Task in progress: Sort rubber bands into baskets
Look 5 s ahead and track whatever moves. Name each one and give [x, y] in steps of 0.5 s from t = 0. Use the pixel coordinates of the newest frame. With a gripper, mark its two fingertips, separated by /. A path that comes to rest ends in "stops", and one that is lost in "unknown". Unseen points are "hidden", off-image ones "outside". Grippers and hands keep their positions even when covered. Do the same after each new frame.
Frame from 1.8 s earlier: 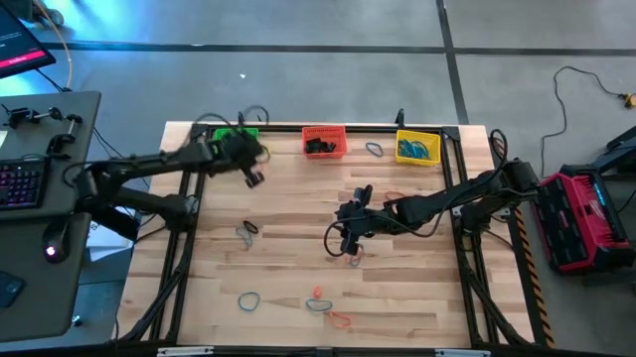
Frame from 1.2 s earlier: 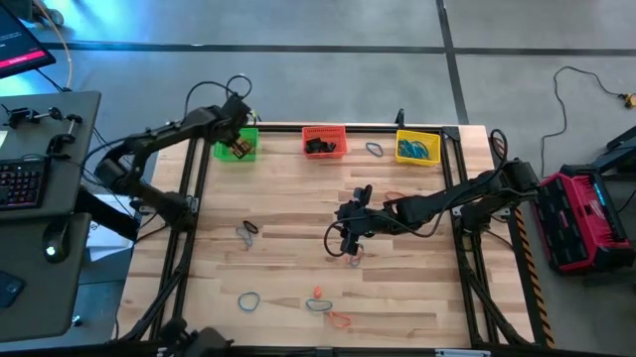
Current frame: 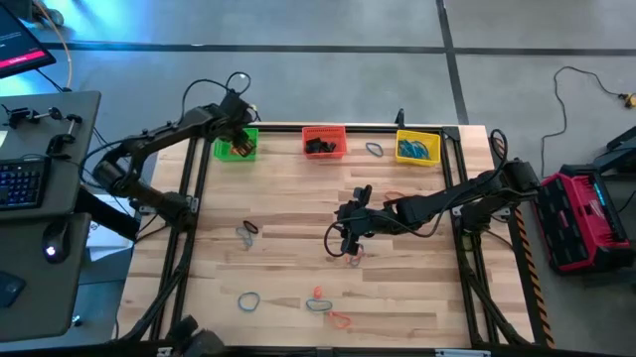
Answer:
blue rubber band: [248, 301] [248, 301] [248, 301] [248, 301] [248, 301] [247, 301] [280, 268] [307, 236] [316, 225] [316, 221] [329, 200]
robot's left gripper: [237, 132]/[242, 138] [260, 174]/[260, 179] [250, 241]/[248, 245] [246, 289]/[245, 295] [244, 293]/[244, 302] [239, 293]/[240, 297] [274, 262]/[274, 262] [307, 223]/[307, 224] [311, 217]/[311, 217] [310, 214]/[311, 216] [313, 204]/[315, 214]
robot's right gripper: [332, 225]/[335, 214] [332, 225]/[335, 214] [331, 225]/[334, 214] [330, 229]/[333, 217] [331, 235]/[333, 223] [332, 235]/[333, 223] [332, 238]/[333, 226] [321, 237]/[324, 226] [314, 225]/[318, 218] [316, 220]/[316, 219] [327, 199]/[327, 199]

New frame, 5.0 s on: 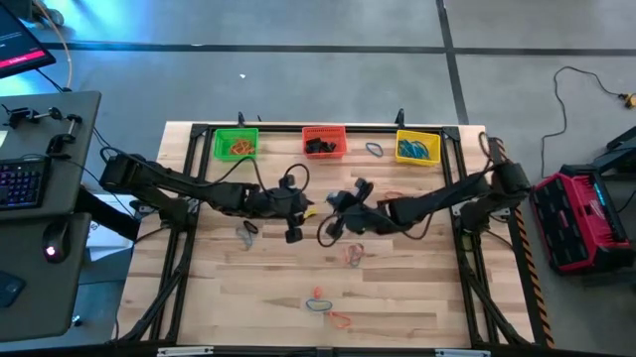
blue rubber band: [329, 200] hidden hidden [409, 149] hidden [411, 149] stops
robot's left gripper: [313, 204]/[315, 214] [326, 203]/[326, 213] [323, 204]/[323, 213] [316, 203]/[316, 212] [315, 207]/[314, 216] [312, 219]/[310, 228] [303, 217]/[301, 226] stops
robot's right gripper: [327, 199]/[327, 199] [366, 162]/[366, 162] [407, 136]/[407, 136] [422, 144]/[422, 144] [417, 151]/[421, 149] [378, 179]/[386, 169] [344, 242]/[346, 230] [326, 291]/[323, 277] [320, 295]/[316, 284] [319, 287]/[318, 286] [326, 250]/[326, 250]

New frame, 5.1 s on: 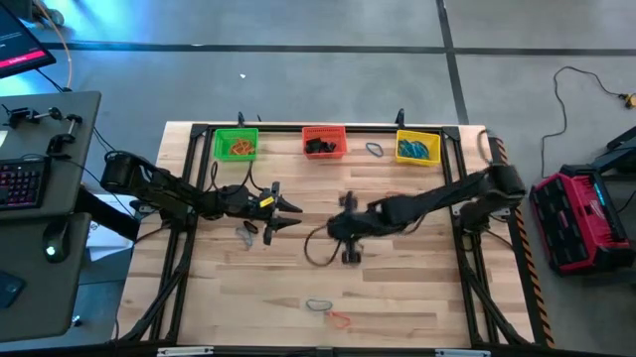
robot's left gripper: [303, 212]/[302, 221] [302, 203]/[303, 212] [312, 190]/[315, 202] [315, 182]/[318, 193] [318, 191]/[318, 191] [317, 189]/[317, 189] [285, 162]/[285, 162] [242, 138]/[242, 138] [233, 142]/[233, 142] [235, 137]/[242, 141] [248, 135]/[256, 140]
robot's right gripper: [331, 235]/[331, 235] [337, 183]/[337, 183] [326, 190]/[326, 190] [325, 195]/[325, 195] [325, 195]/[325, 195] [325, 194]/[327, 184] [331, 192]/[334, 178] [332, 189]/[335, 175] [332, 189]/[336, 175] [333, 185]/[337, 172] [337, 169]/[341, 157]

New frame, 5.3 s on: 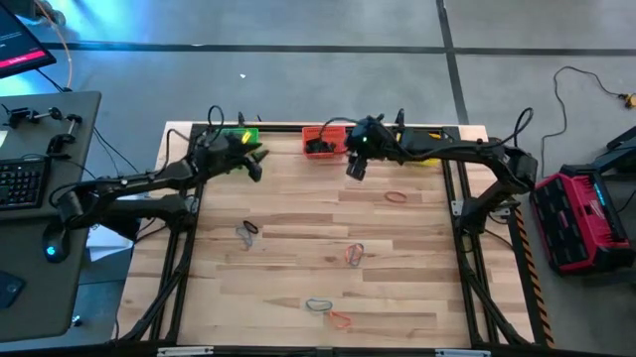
robot's left gripper: [262, 144]/[268, 151] [274, 159]/[277, 168] [277, 164]/[279, 173] [277, 164]/[279, 173] [277, 165]/[279, 174] [277, 165]/[279, 174] [277, 165]/[279, 174] [280, 177]/[281, 186] [295, 191]/[295, 196] [303, 201]/[303, 204] [303, 204]/[303, 206]
robot's right gripper: [346, 155]/[351, 144] [366, 151]/[373, 143] [365, 154]/[372, 146] [368, 149]/[370, 147] [375, 138]/[375, 137] [406, 137]/[406, 137] [419, 146]/[420, 145] [403, 140]/[408, 137] [387, 172]/[387, 172] [388, 199]/[391, 194] [389, 202]/[393, 197]

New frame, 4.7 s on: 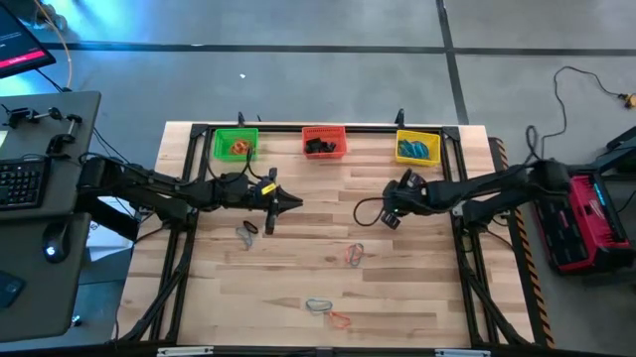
orange rubber band: hidden hidden hidden hidden hidden hidden [375, 197] [375, 197] [375, 197] hidden [347, 206]
robot's right gripper: [389, 201]/[393, 195] [388, 200]/[391, 197] [358, 204]/[358, 204] [383, 197]/[388, 192] [382, 197]/[382, 197] [344, 204]/[344, 204] [375, 202]/[379, 194] [377, 201]/[380, 192] [378, 205]/[380, 197] [374, 200]/[374, 200] [348, 208]/[348, 208]

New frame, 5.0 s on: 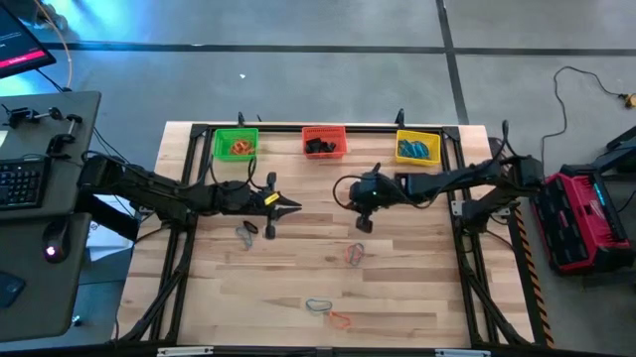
orange rubber band: [347, 206] [329, 216] [327, 220] [327, 220] [298, 196] [270, 171] [241, 147] stops
robot's left gripper: [302, 206]/[302, 208] [316, 209]/[316, 218] [325, 211]/[325, 221] [325, 217]/[325, 218] [315, 201]/[315, 201] [263, 152]/[263, 152] [235, 135]/[235, 135] [227, 139]/[228, 139] [225, 139]/[231, 144] [245, 150]/[250, 156] [268, 204]/[267, 213]
robot's right gripper: [348, 208]/[348, 208] [331, 219]/[331, 219] [328, 226]/[328, 226] [327, 227]/[327, 227] [328, 224]/[328, 216] [331, 219]/[333, 209] [332, 219]/[334, 209] [332, 220]/[335, 209] [332, 220]/[335, 209] [332, 220]/[335, 209] [335, 226]/[337, 216]

